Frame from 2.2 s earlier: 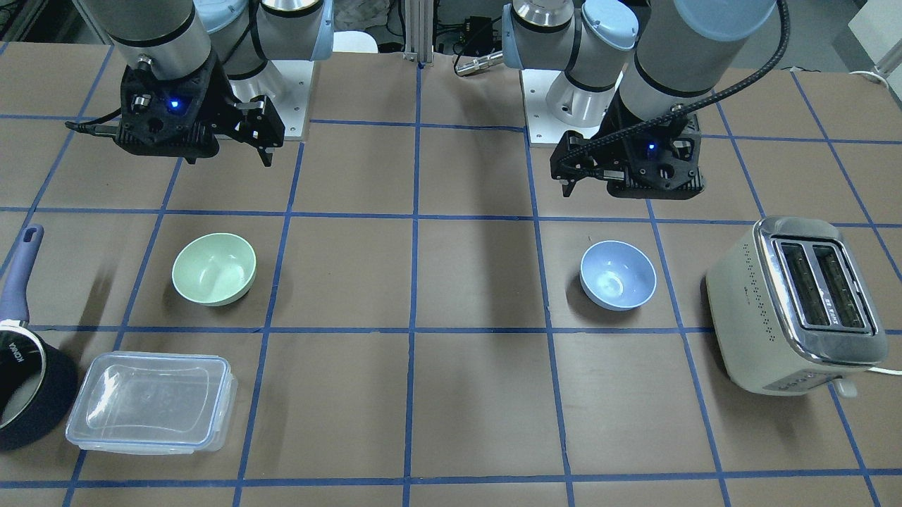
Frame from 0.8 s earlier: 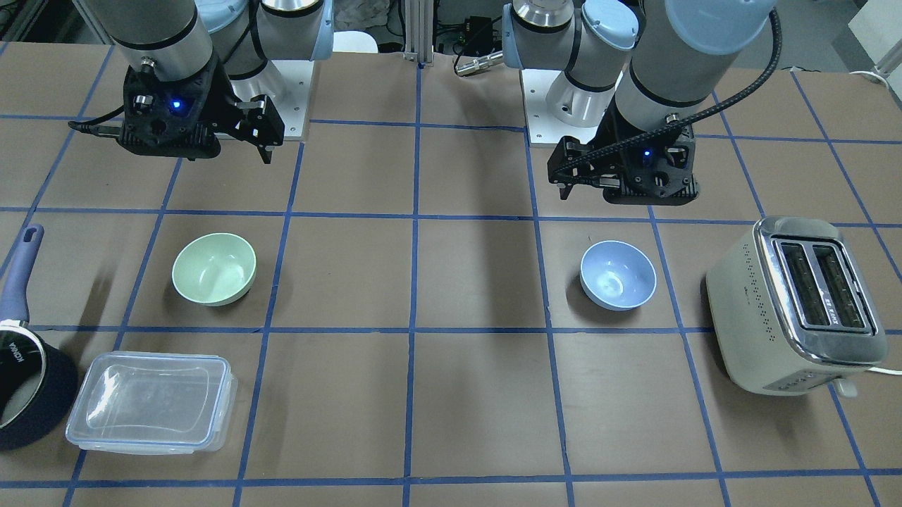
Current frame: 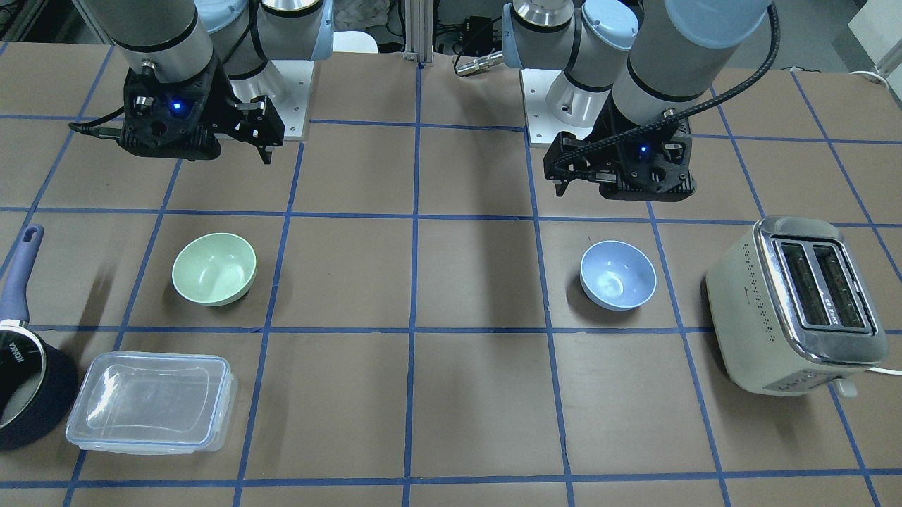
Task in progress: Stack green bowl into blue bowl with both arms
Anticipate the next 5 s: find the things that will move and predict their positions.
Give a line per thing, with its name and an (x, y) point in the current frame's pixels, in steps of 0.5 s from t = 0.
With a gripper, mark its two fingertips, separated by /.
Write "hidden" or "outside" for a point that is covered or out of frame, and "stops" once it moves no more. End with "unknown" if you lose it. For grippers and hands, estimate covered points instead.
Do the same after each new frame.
blue bowl: (617, 275) (617, 275) (617, 275) (617, 275) (617, 275) (617, 275) (616, 276) (617, 279) (623, 289) (595, 296) (532, 295)
robot's left gripper: (626, 193)/(562, 192) (632, 201)/(568, 199) (666, 234)/(607, 236) (670, 259)/(619, 266) (664, 267)/(616, 274) (672, 271)/(626, 276) (666, 271)/(630, 273) (650, 275)/(647, 275) (661, 282)/(659, 282) (624, 292)/(622, 292) (523, 299)/(521, 299)

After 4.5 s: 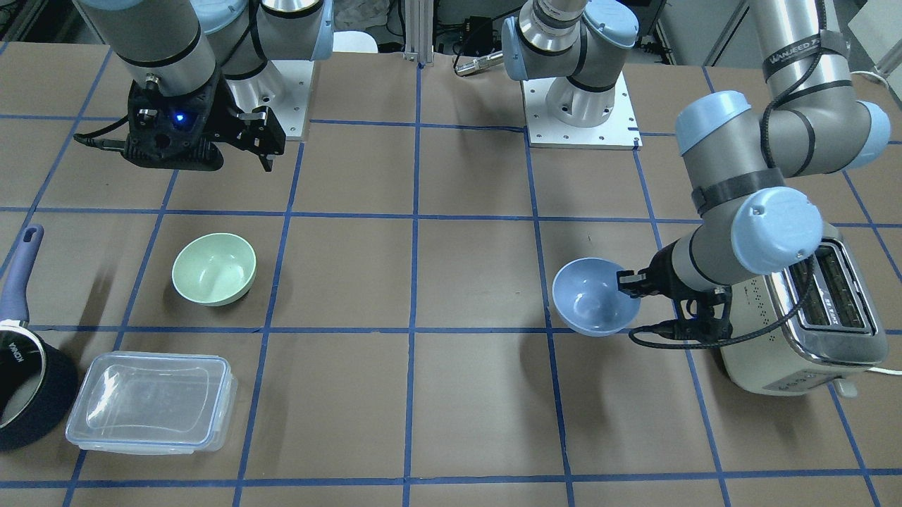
blue bowl: (595, 296) (530, 295) (465, 295) (401, 294) stops
green bowl: (214, 269) (214, 269) (214, 269) (214, 269) (214, 269) (214, 269) (211, 269) (206, 270) (200, 270) (187, 271) (173, 272)
robot's left gripper: (622, 292)/(619, 292) (521, 299)/(518, 299) (457, 293)/(454, 293) (438, 290)/(435, 290) (477, 306)/(434, 308) (578, 300)/(520, 299) (629, 290)/(568, 288) stops
robot's right gripper: (270, 168)/(203, 165) (270, 168)/(203, 165) (270, 168)/(204, 165) (271, 169)/(204, 165) (271, 173)/(205, 169) (271, 219)/(208, 214) (271, 268)/(215, 261) (264, 279)/(212, 269) (251, 281)/(224, 275) (232, 281)/(229, 280) (239, 282)/(236, 281)

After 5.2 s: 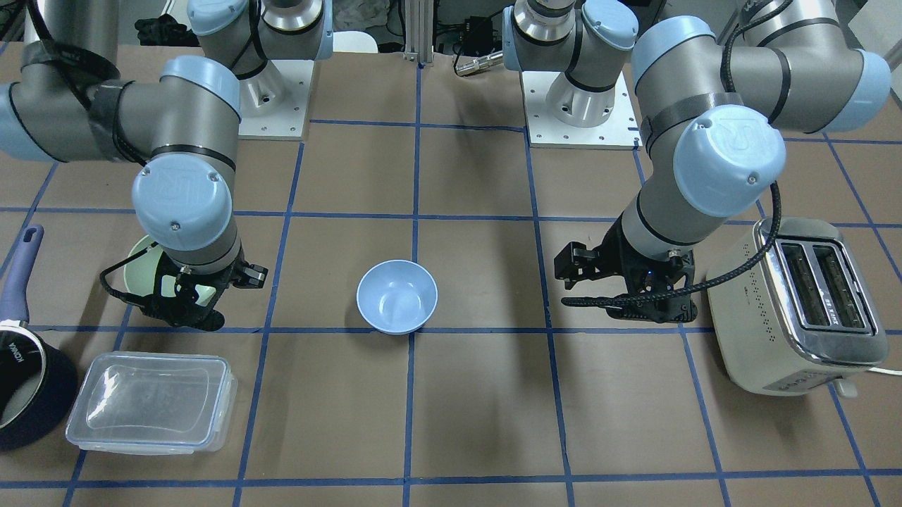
green bowl: (168, 272) (273, 268) (343, 271) (382, 279) (389, 285) (395, 290) stops
robot's left gripper: (636, 285)/(574, 282) (649, 285)/(587, 283) (659, 285)/(597, 284) (659, 284)/(597, 284) (659, 283)/(597, 282) (656, 278)/(594, 280) (621, 251)/(557, 252) (604, 206)/(540, 201) (609, 191)/(544, 184) stops
robot's right gripper: (274, 282)/(271, 281) (381, 276)/(379, 275) (418, 286)/(416, 285) (424, 286)/(421, 286) (439, 286)/(409, 280) (421, 273)/(364, 265) (330, 222)/(264, 219) (291, 180)/(221, 181) (297, 169)/(228, 168) (297, 159)/(228, 157) (294, 171)/(227, 169)

